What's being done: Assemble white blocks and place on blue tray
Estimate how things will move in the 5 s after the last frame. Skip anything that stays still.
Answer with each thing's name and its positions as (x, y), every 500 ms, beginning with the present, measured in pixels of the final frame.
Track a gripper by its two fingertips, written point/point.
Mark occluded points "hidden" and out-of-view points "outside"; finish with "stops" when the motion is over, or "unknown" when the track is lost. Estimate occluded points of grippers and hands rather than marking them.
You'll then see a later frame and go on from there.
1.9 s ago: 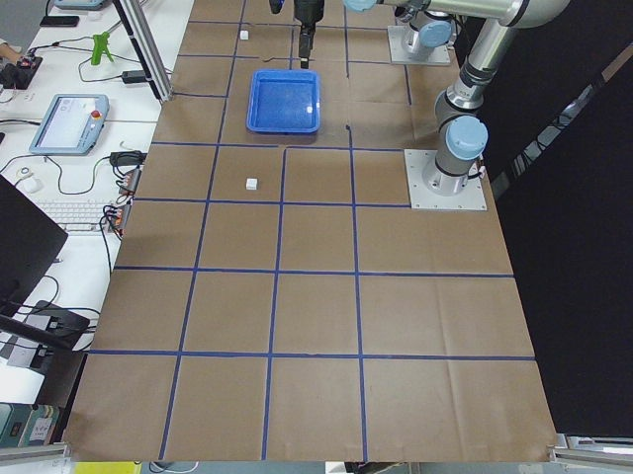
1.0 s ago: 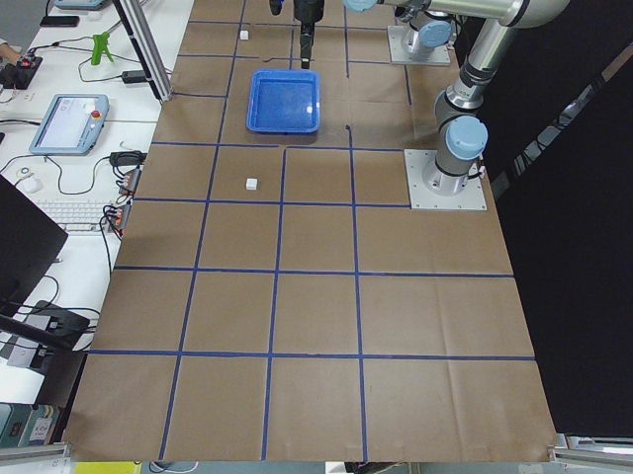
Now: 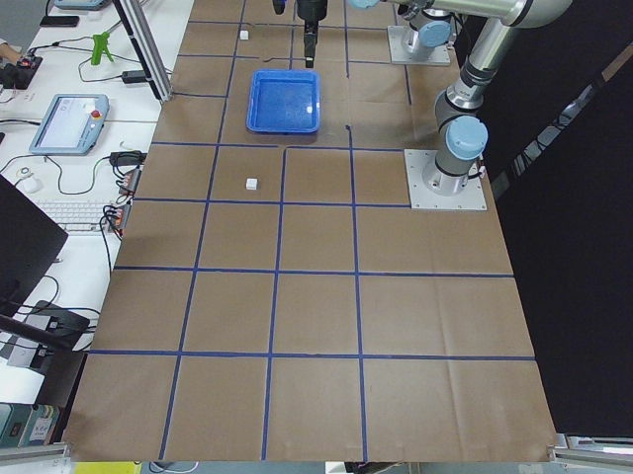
robot's left gripper: (309, 68)/(311, 50) (310, 69)/(311, 51) (310, 69)/(311, 51) (310, 70)/(312, 52) (310, 71)/(312, 53) (297, 83)/(299, 65) (277, 120)/(279, 101) (255, 149)/(258, 130) (247, 169)/(254, 151) (247, 188)/(255, 169) (250, 192)/(257, 175)
robot's right gripper: outside outside outside outside outside (257, 6)/(237, 5) (257, 23)/(237, 22) (259, 32)/(240, 31) (259, 33)/(241, 33) (256, 35)/(244, 34) (253, 34)/(246, 34)

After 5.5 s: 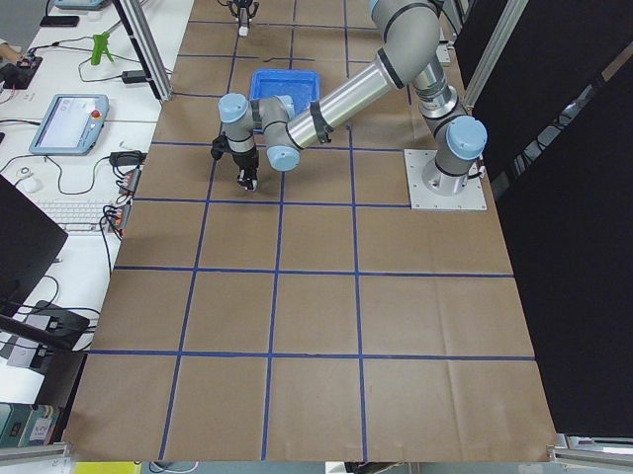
white block: (251, 184) (252, 162) (252, 141) (265, 115) (275, 103) (284, 102) stops
white block: (243, 31) (251, 19) (259, 7) hidden hidden (276, 5) (278, 12) (278, 24) (278, 38) (278, 51) (280, 66)
robot's left gripper: (251, 189)/(255, 180) (250, 179)/(253, 172) (251, 144)/(256, 138) (261, 113)/(270, 111) (274, 100)/(283, 100) (281, 105)/(289, 105) (282, 106)/(295, 107) (275, 95)/(297, 96) (275, 73)/(300, 73) (286, 65)/(311, 59) (298, 72)/(317, 59)
robot's right gripper: (251, 29)/(244, 29) (253, 17)/(246, 17) (267, 5)/(259, 6) (283, 9)/(275, 10) (285, 10)/(276, 11) (285, 10)/(277, 11) (285, 11)/(277, 12) (285, 16)/(277, 17) (284, 29)/(276, 30) (284, 48)/(276, 48) (290, 72)/(282, 72)

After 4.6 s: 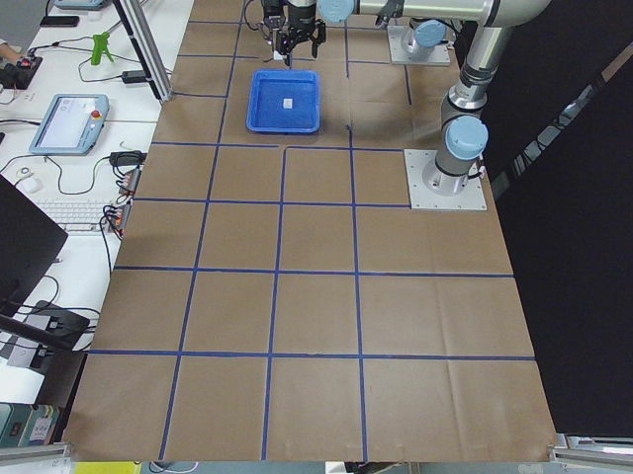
white block: (278, 54) (281, 69) (284, 84) (286, 95) stops
robot's left gripper: (289, 66)/(313, 59) (300, 73)/(316, 59) (305, 69)/(308, 52) stops
robot's right gripper: (285, 53)/(277, 54) (292, 76)/(284, 76) (294, 90)/(286, 89) (293, 93)/(285, 92) (293, 94)/(285, 93) stops

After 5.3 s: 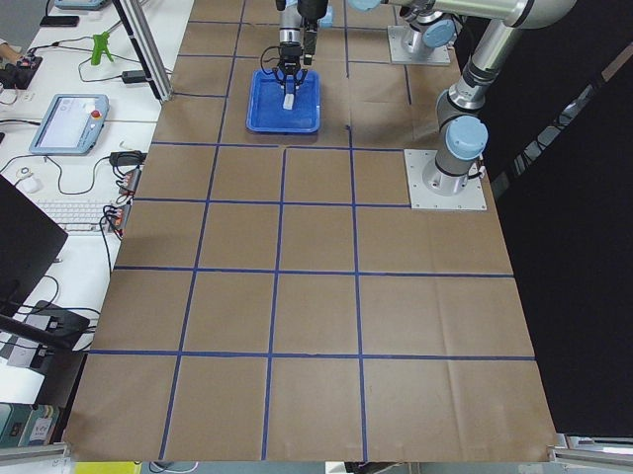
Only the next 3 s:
robot's right gripper: (296, 97)/(287, 97) (297, 96)/(285, 96) (294, 87)/(272, 85) (291, 67)/(271, 62) (294, 41)/(279, 32) (297, 14)/(291, 3) outside

